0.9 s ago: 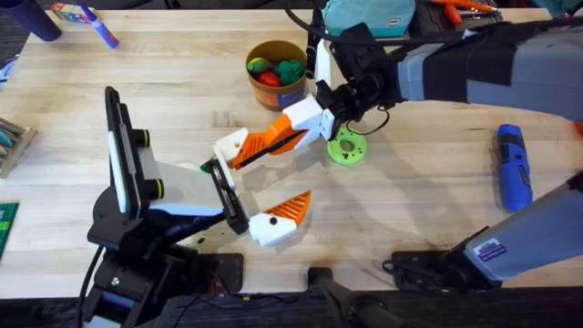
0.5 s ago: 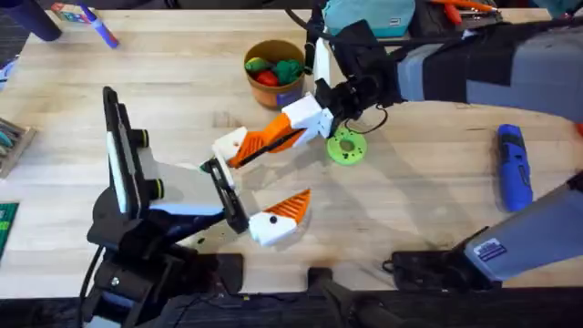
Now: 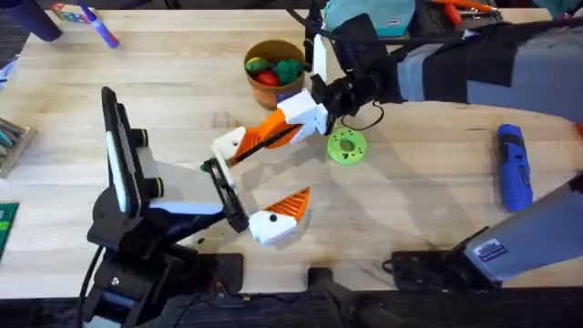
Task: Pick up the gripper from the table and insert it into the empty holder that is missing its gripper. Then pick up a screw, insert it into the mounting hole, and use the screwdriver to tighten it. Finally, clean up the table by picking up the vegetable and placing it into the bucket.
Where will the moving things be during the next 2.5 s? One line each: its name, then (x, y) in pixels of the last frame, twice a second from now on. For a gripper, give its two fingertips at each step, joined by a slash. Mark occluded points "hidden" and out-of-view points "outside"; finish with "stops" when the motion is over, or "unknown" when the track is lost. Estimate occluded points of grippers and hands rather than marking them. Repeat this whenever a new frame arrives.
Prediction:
left gripper: (281, 135)/(309, 187) (273, 126)/(304, 176) (273, 125)/(304, 175) (273, 125)/(304, 176) (275, 127)/(305, 179) (276, 128)/(306, 180)

